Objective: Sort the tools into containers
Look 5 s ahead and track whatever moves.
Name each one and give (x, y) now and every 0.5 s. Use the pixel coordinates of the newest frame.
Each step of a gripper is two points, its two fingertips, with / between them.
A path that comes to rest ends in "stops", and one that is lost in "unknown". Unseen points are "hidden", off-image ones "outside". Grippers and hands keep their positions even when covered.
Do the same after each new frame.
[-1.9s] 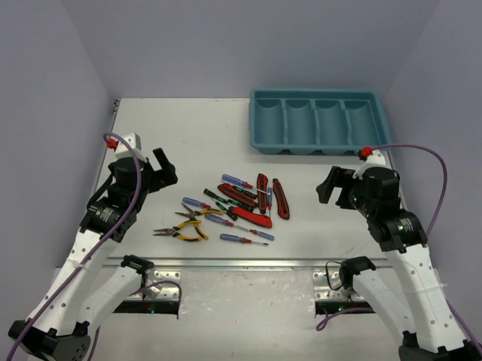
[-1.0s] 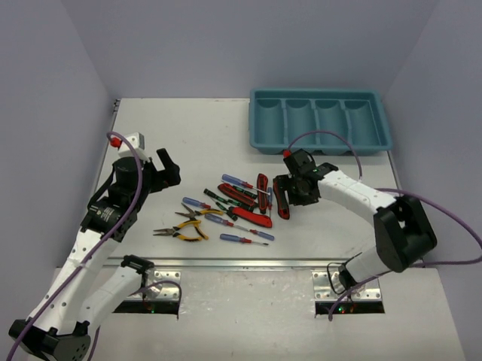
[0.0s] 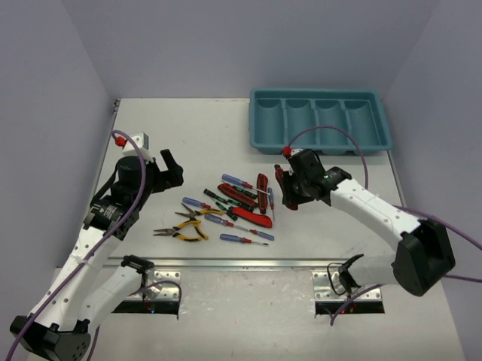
red and black utility knife: (285, 187) (275, 123) (268, 124) hidden (266, 132) (266, 132) (266, 132) hidden (266, 132) stops
red utility knife: (250, 217) (250, 217) (250, 217) (250, 217) (250, 217) (250, 217) (250, 217) (255, 171) (274, 118) (275, 127) (273, 130)
robot's right gripper: (284, 202)/(293, 200) (273, 135)/(281, 135) (264, 127)/(280, 127) (253, 159)/(267, 151) (248, 212)/(256, 203) (251, 222)/(257, 215) (252, 221)/(256, 215) (250, 186)/(256, 181) (272, 103)/(278, 103) (264, 110)/(282, 111) (262, 150)/(271, 149)

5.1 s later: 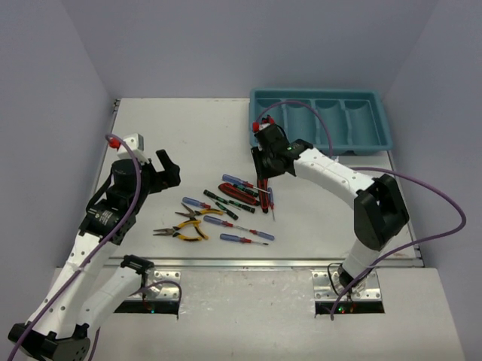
red and black utility knife: (262, 193) (262, 193) (262, 191) (263, 191) (269, 188) (278, 185) (288, 184) (282, 143) (267, 115) hidden hidden
small blue screwdriver: (271, 202) (271, 202) (273, 202) (280, 201) stops
long blue screwdriver: (244, 183) (244, 183) (243, 182) (243, 182) (251, 183) (261, 184) stops
robot's right gripper: (260, 175)/(268, 173) (259, 197)/(267, 196) (259, 200)/(267, 198) (259, 200)/(266, 199) (269, 196)/(276, 194) (281, 196)/(288, 194) (301, 197)/(307, 194) (288, 153)/(296, 152) (265, 122)/(272, 120) (265, 120)/(283, 116) (221, 178)/(231, 168)

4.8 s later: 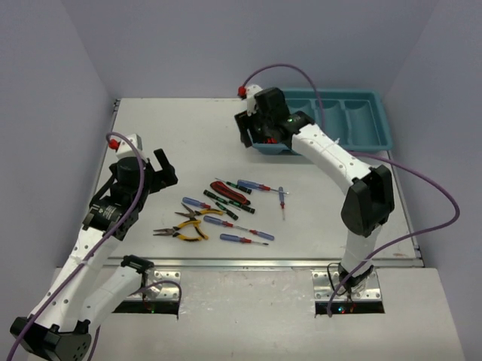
red and black utility knife: (230, 193) (230, 193) (230, 193) (229, 192) (247, 153) (275, 111) (276, 118) (276, 123) stops
robot's right gripper: (242, 140)/(256, 132) (220, 191)/(229, 181) (222, 193)/(227, 187) (220, 191)/(225, 186) (222, 157)/(228, 152) (270, 102)/(277, 101) (264, 104)/(280, 103) (273, 121)/(299, 121) (283, 194)/(295, 193) (279, 204)/(287, 203) (288, 199)/(288, 199)

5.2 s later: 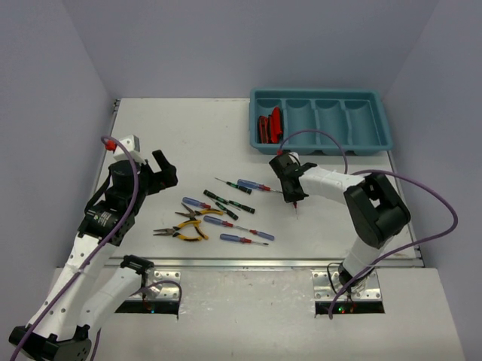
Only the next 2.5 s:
small blue screwdriver: (294, 200) (300, 169) (298, 127) (298, 135) stops
robot's right gripper: (295, 200)/(295, 199) (304, 187)/(305, 187) (298, 113)/(298, 113) (287, 124)/(303, 120) (252, 179)/(258, 170) (258, 190)/(260, 186)

